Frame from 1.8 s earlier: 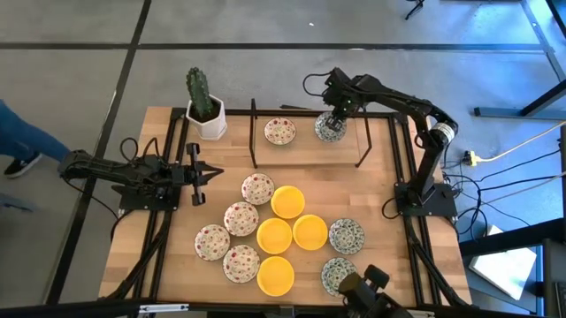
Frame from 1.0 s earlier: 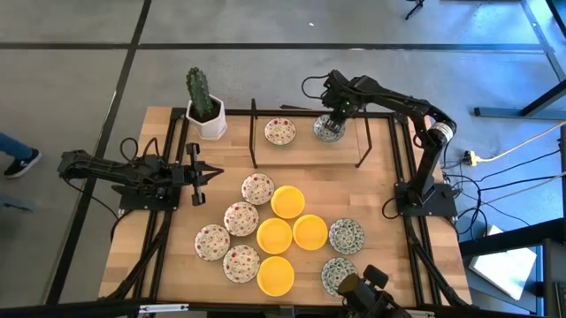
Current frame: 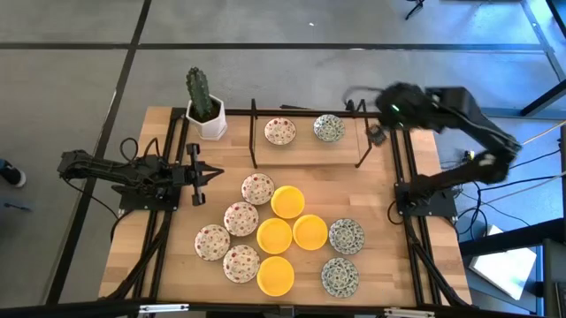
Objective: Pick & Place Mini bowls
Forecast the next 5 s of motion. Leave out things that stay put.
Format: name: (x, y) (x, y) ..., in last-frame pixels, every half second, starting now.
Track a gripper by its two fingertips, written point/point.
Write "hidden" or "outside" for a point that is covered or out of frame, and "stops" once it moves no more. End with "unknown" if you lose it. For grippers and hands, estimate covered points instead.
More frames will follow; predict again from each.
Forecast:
robot's right gripper: (379, 116)/(379, 116) (386, 142)/(387, 142) (384, 151)/(384, 151) (376, 145)/(376, 145) (371, 146)/(371, 146) (370, 149)/(370, 149) (368, 152)/(368, 152) (373, 176)/(373, 176) (354, 194)/(354, 194) (329, 213)/(329, 212) (299, 213)/(298, 206)

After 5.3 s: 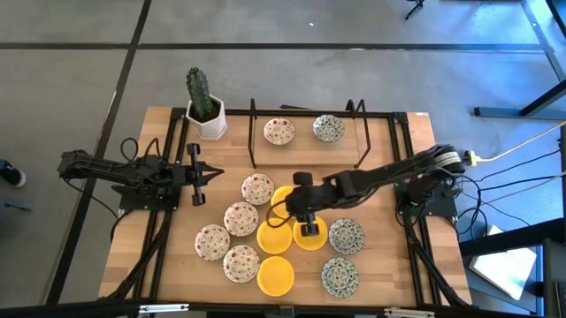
yellow bowl: (310, 232) (310, 232) (310, 232) (310, 232) (310, 232) (310, 232) (310, 232) (308, 233) (305, 225) (306, 206) (302, 185)
robot's right gripper: (289, 214)/(288, 204) (305, 247)/(302, 237) (304, 248)/(302, 238) (306, 251)/(304, 242) (306, 251)/(305, 242) (300, 253)/(299, 243) (305, 258)/(304, 248) (305, 257)/(304, 247) (301, 253)/(301, 252) (306, 226)/(306, 226) (304, 205)/(304, 204)

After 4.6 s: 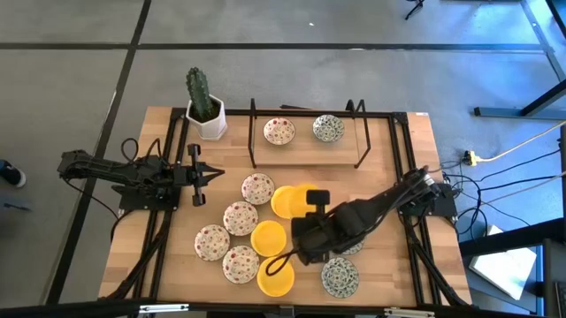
yellow bowl: (306, 202) (301, 180) (299, 154) (301, 144) hidden hidden hidden (306, 152) stops
robot's right gripper: (307, 221)/(307, 221) (304, 201)/(304, 200) (301, 170)/(301, 169) (304, 157)/(304, 157) (304, 155)/(304, 155) (303, 160)/(303, 159) (302, 163)/(302, 162) (301, 167)/(301, 165) (303, 168)/(304, 163) (306, 160)/(307, 155) (330, 172)/(331, 164)

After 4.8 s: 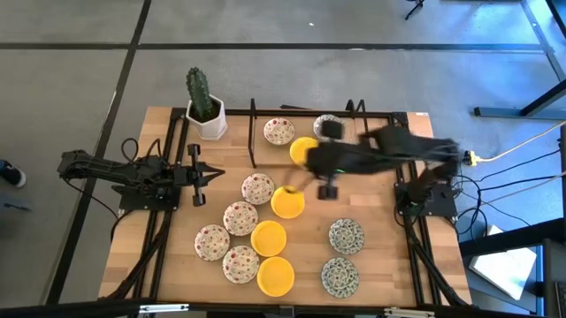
robot's left gripper: (225, 172)/(225, 172) (225, 173)/(225, 173) (224, 172)/(225, 173) (224, 172)/(224, 172) (223, 171)/(223, 171) (224, 172)/(224, 172) (225, 174)/(225, 175) (238, 167)/(238, 167) (238, 184)/(238, 184) (225, 219)/(225, 219) (223, 223)/(223, 226)
robot's right gripper: (311, 159)/(312, 152) (347, 188)/(347, 185) (357, 207)/(357, 206) (370, 187)/(370, 187) (373, 183)/(373, 183) (375, 182)/(375, 181) (374, 182)/(374, 181) (371, 168)/(371, 167) stops

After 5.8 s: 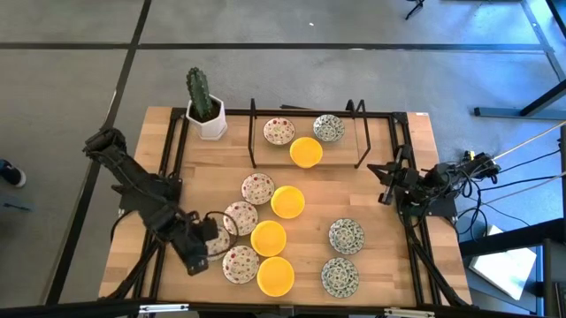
robot's left gripper: (207, 247)/(208, 254) (213, 268)/(213, 275) (214, 271)/(213, 278) (222, 263)/(221, 279) (202, 236)/(205, 251) (201, 232)/(201, 233) (209, 219)/(209, 222) (208, 214)/(210, 230) (207, 218)/(208, 236) (209, 215)/(209, 232) (209, 214)/(209, 230)

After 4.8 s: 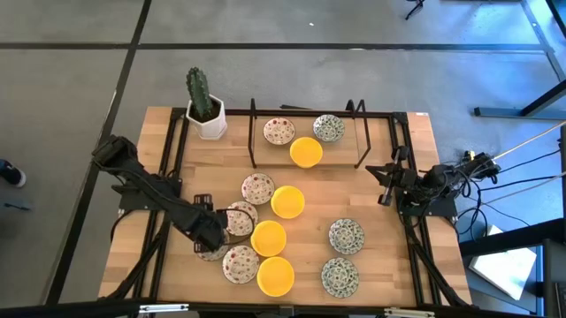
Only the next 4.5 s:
red floral bowl: (212, 243) (209, 238) (208, 243) (232, 220) (260, 181) (283, 128) (283, 116) (280, 122) (279, 129) (279, 131)
robot's left gripper: (211, 215)/(211, 232) (210, 218)/(210, 229) (211, 227)/(211, 228) (223, 217)/(223, 217) (256, 154)/(257, 154) (282, 99)/(282, 99) (279, 97)/(279, 97) (278, 111)/(278, 111) (277, 117)/(277, 117) (277, 118)/(277, 118)

